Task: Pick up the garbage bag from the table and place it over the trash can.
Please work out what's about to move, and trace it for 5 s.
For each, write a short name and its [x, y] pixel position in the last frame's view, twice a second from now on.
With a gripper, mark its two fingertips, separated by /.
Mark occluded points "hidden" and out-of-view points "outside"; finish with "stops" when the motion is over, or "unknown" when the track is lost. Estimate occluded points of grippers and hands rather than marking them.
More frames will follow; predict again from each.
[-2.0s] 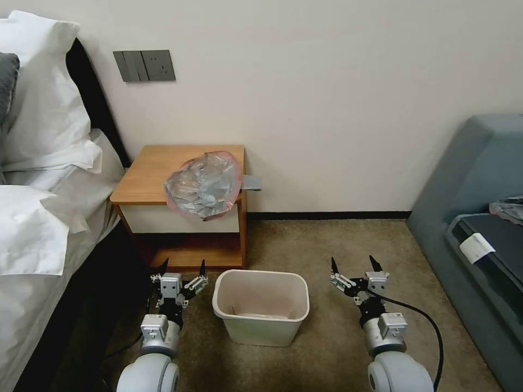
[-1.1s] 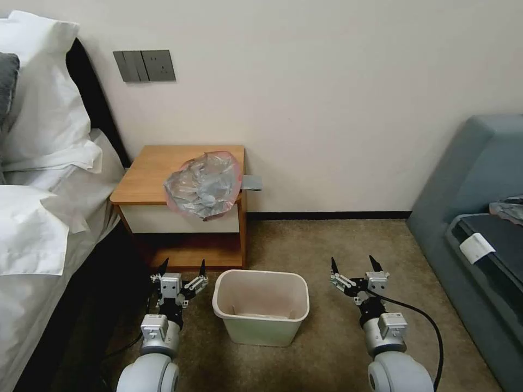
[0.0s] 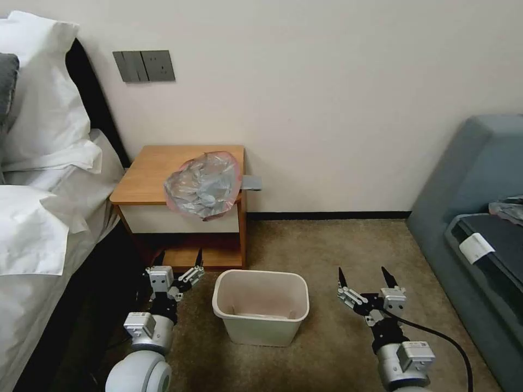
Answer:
gray garbage bag with pink rim: [206, 185] [206, 185] [206, 185] [206, 185] [206, 185] [207, 185] [208, 191] [206, 247] [220, 290] [226, 296] [229, 294]
robot's left gripper: [166, 249]/[203, 248] [158, 252]/[196, 249] [149, 255]/[188, 250] [151, 262]/[189, 255] [153, 264]/[189, 257] [152, 265]/[188, 258] [146, 269]/[182, 261] [111, 277]/[147, 263] [112, 274]/[149, 261] [123, 273]/[163, 266] [135, 267]/[174, 263]
robot's right gripper: [384, 268]/[342, 268] [369, 230]/[329, 241] [291, 187]/[275, 215] [260, 173]/[255, 200] [250, 173]/[248, 193] [249, 182]/[249, 187] [251, 186]/[251, 186] [255, 237]/[255, 237] [270, 276]/[270, 276] [279, 272]/[275, 282] [295, 268]/[286, 301]

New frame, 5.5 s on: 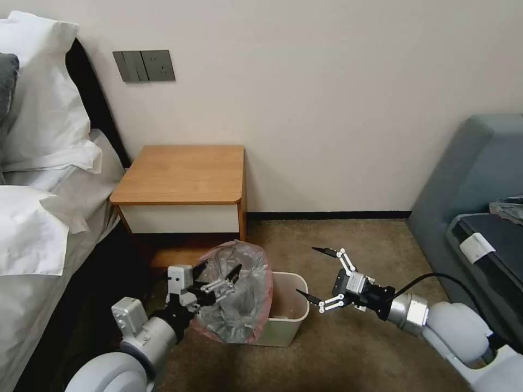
gray garbage bag with pink rim: [232, 292] [232, 292] [232, 292] [232, 292] [233, 291] [232, 289] [224, 289] [220, 260] [219, 258] [219, 261] [220, 263]
white plastic trash can: [261, 306] [261, 306] [261, 306] [261, 306] [261, 306] [259, 307] [253, 303] [250, 267] [250, 266] [250, 268] [249, 270]
robot's left gripper: [203, 259]/[237, 261] [197, 273]/[229, 271] [199, 282]/[230, 279] [205, 281]/[235, 278] [208, 281]/[235, 283] [216, 284]/[226, 286] [211, 284]/[214, 285] [205, 247]/[208, 247] stops
robot's right gripper: [315, 248]/[300, 288] [311, 252]/[294, 292] [307, 259]/[292, 300] [307, 259]/[291, 301] [305, 261]/[289, 303] [304, 263]/[288, 306] [301, 251]/[276, 287] [275, 245]/[241, 262] [266, 229]/[236, 253] [254, 234]/[239, 247] [247, 241]/[247, 241]

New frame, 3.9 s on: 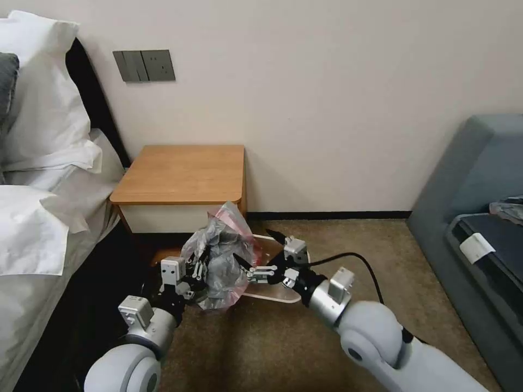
gray garbage bag with pink rim: [219, 257] [219, 260] [220, 263] [222, 265] [226, 266] [231, 267] [232, 267] [220, 257] [215, 253] [218, 258] [218, 259]
white plastic trash can: [250, 265] [250, 268] [249, 270] [250, 271] [250, 272] [251, 272] [249, 270] [237, 261] [232, 257] [235, 261] [236, 263]
robot's left gripper: [206, 244]/[209, 244] [207, 248]/[209, 248] [206, 249]/[209, 249] [203, 244]/[206, 245] [211, 240]/[214, 241] [205, 237]/[208, 238] [201, 235]/[204, 236] [188, 237]/[191, 238] [185, 235]/[188, 235] [189, 241]/[192, 241] [189, 241]/[192, 241]
robot's right gripper: [268, 231]/[237, 254] [257, 231]/[238, 248] [248, 240]/[246, 242] [252, 232]/[252, 232] [274, 223]/[273, 223] [291, 237]/[291, 237] [304, 242]/[304, 242] [308, 221]/[289, 230] [284, 259]/[255, 255] [263, 260]/[234, 256] [264, 263]/[234, 260]

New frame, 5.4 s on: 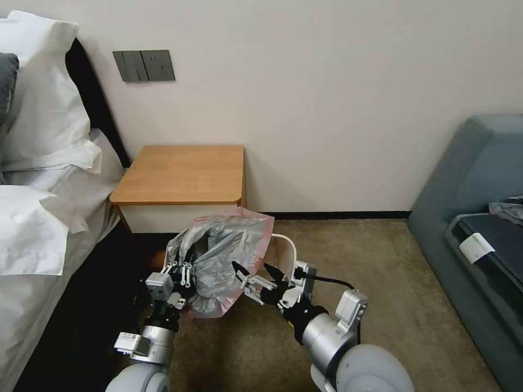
gray garbage bag with pink rim: [218, 258] [219, 257] [220, 258] [220, 257] [225, 257] [222, 264] [225, 263] [224, 266] [220, 271] [217, 275] [222, 275]
white plastic trash can: [236, 262] [238, 261] [239, 261] [239, 261] [233, 260] [225, 261] [221, 260] [219, 263] [217, 266] [215, 270] [221, 267]
robot's left gripper: [189, 240]/[192, 240] [190, 238]/[193, 238] [191, 239]/[193, 239] [191, 238]/[194, 239] [185, 238]/[188, 238] [178, 243]/[181, 243] [175, 244]/[178, 243] [174, 244]/[177, 244] [170, 244]/[173, 243] [169, 257]/[172, 256] [179, 246]/[181, 246]
robot's right gripper: [266, 266]/[235, 264] [247, 266]/[217, 263] [238, 263]/[222, 262] [232, 262]/[232, 262] [254, 258]/[254, 258] [259, 276]/[259, 276] [281, 272]/[280, 272] [277, 283]/[269, 287] [303, 277]/[276, 290] [319, 271]/[281, 288] [288, 259]/[254, 281]

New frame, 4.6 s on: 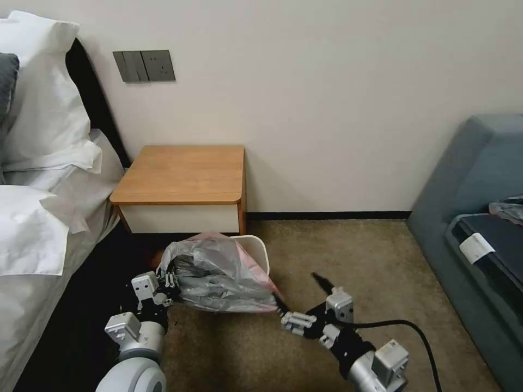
gray garbage bag with pink rim: [217, 276] [223, 275] [229, 273] [233, 272] [234, 272] [235, 270] [239, 267] [244, 265] stops
white plastic trash can: [215, 270] [222, 266] [229, 261] [233, 260] [234, 260] [234, 261] [237, 262] [239, 263] [240, 260] stops
robot's left gripper: [169, 258]/[171, 257] [180, 245]/[183, 244] [182, 239]/[185, 239] [187, 239]/[190, 239] [187, 239]/[190, 239] [187, 240]/[190, 240] [187, 241]/[190, 241] [190, 240]/[193, 241] [189, 238]/[192, 238] [189, 238]/[191, 237] [199, 244]/[201, 243]
robot's right gripper: [311, 276]/[273, 295] [289, 253]/[256, 276] [283, 251]/[253, 276] [273, 254]/[247, 275] [263, 260]/[252, 269] [259, 264]/[259, 264] [274, 250]/[273, 251] [290, 242]/[290, 242] [298, 238]/[298, 238] [293, 243]/[293, 243] [289, 238]/[289, 238]

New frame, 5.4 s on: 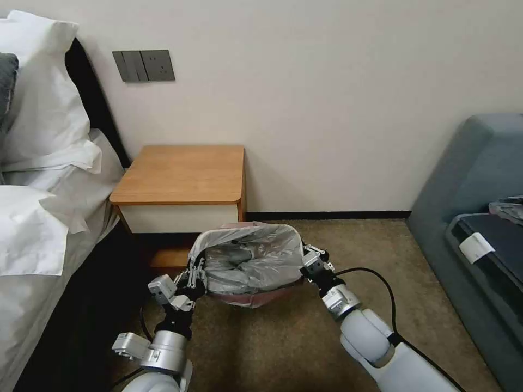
gray garbage bag with pink rim: [247, 262] [248, 261] [246, 261] [245, 264] [245, 266] [245, 266] [246, 266] [245, 267] [240, 268] [235, 277] [245, 298]
white plastic trash can: [248, 261] [249, 262] [244, 261] [243, 264] [243, 266] [244, 266] [245, 266] [245, 267] [240, 268] [232, 278] [243, 304]
robot's left gripper: [206, 248]/[208, 248] [203, 246]/[205, 245] [196, 250]/[198, 250] [193, 252]/[195, 252] [197, 249]/[199, 249] [200, 245]/[202, 245] [201, 244]/[203, 244] [203, 250]/[206, 249] [200, 251]/[202, 251] [189, 263]/[192, 262] [201, 286]/[204, 285]
robot's right gripper: [291, 236]/[291, 236] [295, 236]/[295, 236] [305, 229]/[294, 237] [323, 227]/[292, 245] [307, 210]/[271, 231] [242, 227]/[230, 248] [238, 252]/[238, 254] [228, 257]/[228, 257] [219, 268]/[219, 268] [234, 248]/[234, 248] [295, 195]/[284, 201]

